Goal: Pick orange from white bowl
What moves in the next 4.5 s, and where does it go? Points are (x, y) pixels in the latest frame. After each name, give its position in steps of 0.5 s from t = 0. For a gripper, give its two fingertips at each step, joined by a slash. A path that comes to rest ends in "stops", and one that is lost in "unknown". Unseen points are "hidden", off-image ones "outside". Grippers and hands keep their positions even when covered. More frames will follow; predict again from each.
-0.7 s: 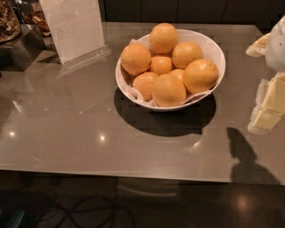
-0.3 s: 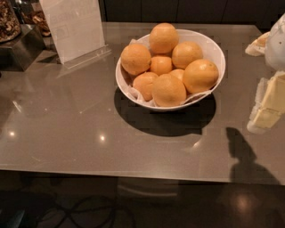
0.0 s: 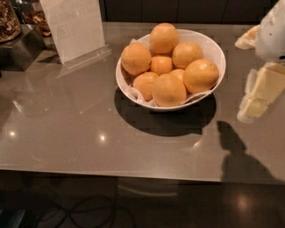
orange: (200, 76) (200, 76) (200, 76) (200, 76) (200, 76) (200, 76) (200, 76) (200, 76) (200, 75) (205, 72)
robot gripper: (243, 119)/(236, 45) (222, 104)/(215, 39) (214, 98)/(208, 37) (210, 98)/(208, 40) (199, 98)/(204, 47) (193, 100)/(202, 54) (190, 96)/(199, 59) (189, 92)/(197, 63) (189, 90)/(197, 63) (196, 88)/(202, 59)

